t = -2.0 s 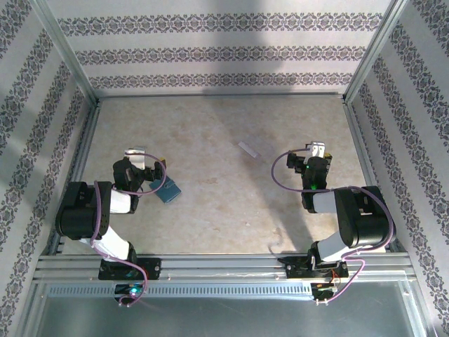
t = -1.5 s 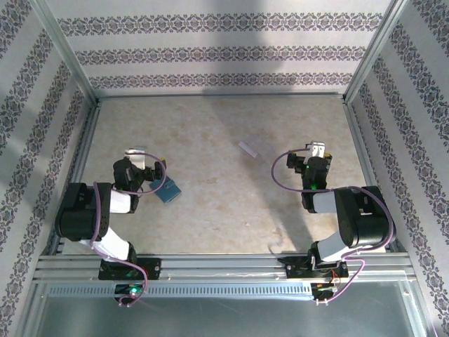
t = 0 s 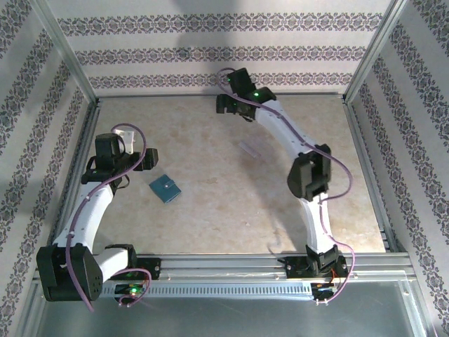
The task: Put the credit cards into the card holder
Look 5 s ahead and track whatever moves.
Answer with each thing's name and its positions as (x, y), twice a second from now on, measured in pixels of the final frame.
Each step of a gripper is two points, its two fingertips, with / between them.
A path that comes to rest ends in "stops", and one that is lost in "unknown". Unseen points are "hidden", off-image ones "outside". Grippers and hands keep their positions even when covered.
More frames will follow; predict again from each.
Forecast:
clear plastic stand with credit cards: (252, 145) hidden hidden hidden hidden hidden hidden (264, 151) (251, 151) (241, 152) (239, 152)
robot's right gripper: (223, 106)/(247, 107) (211, 122)/(234, 124) (211, 135)/(233, 136) (213, 143)/(236, 142) (222, 151)/(245, 148) (218, 148)/(242, 145) (275, 143)/(290, 151) (286, 160)/(286, 160) (274, 143)/(277, 144) (240, 136)/(244, 137) (226, 132)/(226, 132)

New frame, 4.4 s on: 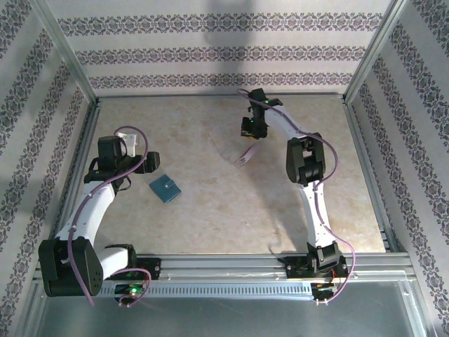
clear plastic stand with credit cards: (241, 152) (239, 152) (239, 152) (254, 158) (271, 160) (283, 163) (286, 163) stops
robot's left gripper: (132, 156)/(156, 157) (132, 156)/(156, 157) (132, 156)/(156, 157) (132, 156)/(156, 157) (133, 157)/(156, 157) (139, 165)/(161, 162) (150, 202)/(163, 191) (154, 207)/(162, 196) (155, 206)/(162, 195) (162, 187)/(167, 178) (161, 191)/(166, 184)
robot's right gripper: (245, 136)/(249, 137) (228, 128)/(230, 128) (218, 150)/(218, 150) (234, 161)/(234, 161) (247, 162)/(247, 162) (256, 161)/(258, 161) (247, 168)/(260, 170) (245, 182)/(263, 183) stops

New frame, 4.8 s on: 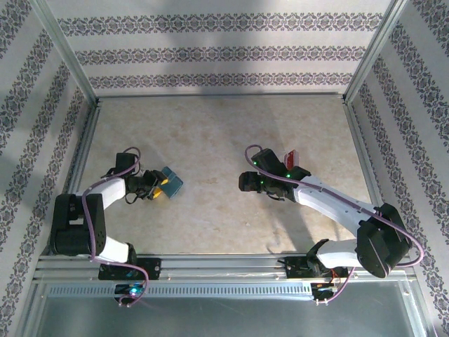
teal card holder: (168, 183) (171, 183) (181, 175) (190, 167) (199, 161) (202, 164) (203, 166) (211, 176) (218, 187) (225, 194) (222, 197)
robot's left gripper: (161, 190)/(167, 181) (162, 190)/(166, 184) (167, 182)/(167, 182) (176, 154)/(177, 154) (191, 161)/(191, 161) (195, 163)/(195, 163) (198, 165)/(198, 165) (199, 166)/(199, 166) (206, 181)/(206, 181) (219, 192)/(219, 192) (201, 181)/(219, 187)
robot's right gripper: (243, 183)/(261, 184) (243, 183)/(260, 185) (237, 186)/(255, 186) (214, 169)/(226, 168) (196, 164)/(206, 164) (198, 165)/(207, 166) (204, 166)/(209, 166) (215, 168)/(215, 168) (228, 179)/(236, 180) (235, 189)/(242, 190) (227, 190)/(231, 191)

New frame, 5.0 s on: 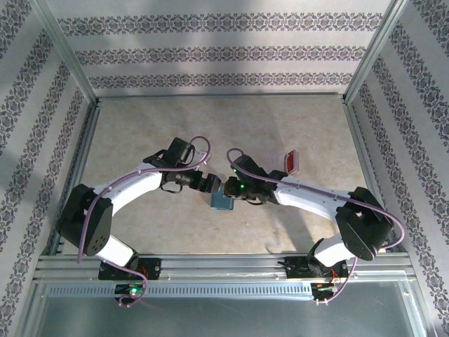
teal card holder: (222, 197) (222, 197) (223, 197) (224, 197) (224, 196) (225, 192) (227, 191) (226, 190) (226, 189) (227, 188) (226, 184)
robot's left gripper: (201, 182)/(219, 187) (190, 169)/(208, 183) (195, 172)/(209, 190) (206, 190)/(215, 208) (210, 197)/(216, 212) (211, 199)/(213, 203) (213, 200)/(213, 201) (215, 192)/(211, 206) (222, 194)/(218, 203) (221, 198)/(220, 200) (221, 195)/(221, 195)
robot's right gripper: (227, 191)/(231, 191) (219, 189)/(219, 189) (236, 195)/(236, 195) (246, 197)/(246, 197) stops

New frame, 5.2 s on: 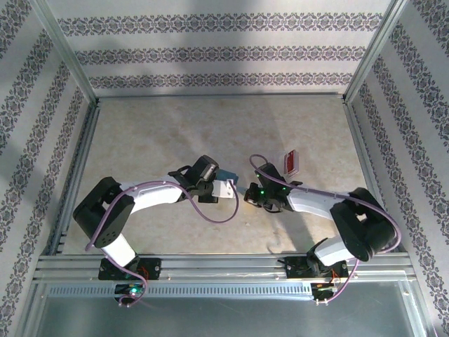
teal card holder: (226, 183) (236, 184) (233, 183) (230, 179) (226, 177) (229, 182) (229, 182) (229, 182) (218, 181) stops
robot's left gripper: (221, 190)/(221, 190) (231, 185)/(231, 185) (225, 181)/(225, 181) (222, 176)/(222, 177) (211, 164)/(217, 168) (201, 159)/(214, 162) (218, 187)/(225, 191) (213, 181)/(224, 190) (190, 161)/(201, 167) (197, 177)/(197, 177) (201, 183)/(201, 183)
robot's right gripper: (247, 198)/(247, 198) (254, 192)/(254, 192) (252, 189)/(252, 189) (233, 178)/(233, 179) (227, 180)/(227, 180) (231, 187)/(231, 187) (230, 188)/(230, 188) (229, 187)/(229, 187) (212, 177)/(212, 177) (208, 182)/(208, 182) (211, 180)/(211, 180)

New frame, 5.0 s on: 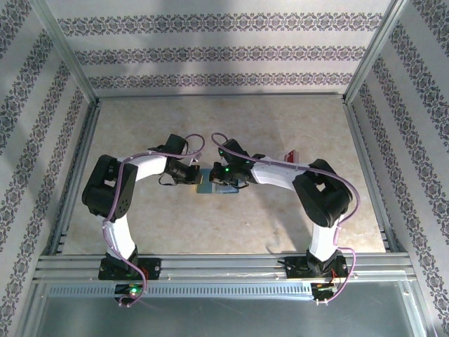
robot's left gripper: (201, 182)/(201, 182) (202, 182)/(202, 182) (222, 176)/(224, 177) (229, 186)/(230, 186) (222, 185)/(222, 185) (222, 185)/(223, 185) (222, 185)/(223, 185) (208, 178)/(211, 179) (209, 179)/(212, 180) (197, 170)/(202, 170) (198, 171)/(203, 171)
robot's right gripper: (211, 180)/(211, 180) (236, 180)/(236, 180) (238, 184)/(238, 184) (238, 185)/(239, 185) (240, 187)/(240, 187) (235, 177)/(235, 177) (229, 181)/(230, 181) (230, 180)/(230, 181) (218, 177)/(218, 177) (211, 179)/(211, 180) (215, 187)/(215, 187)

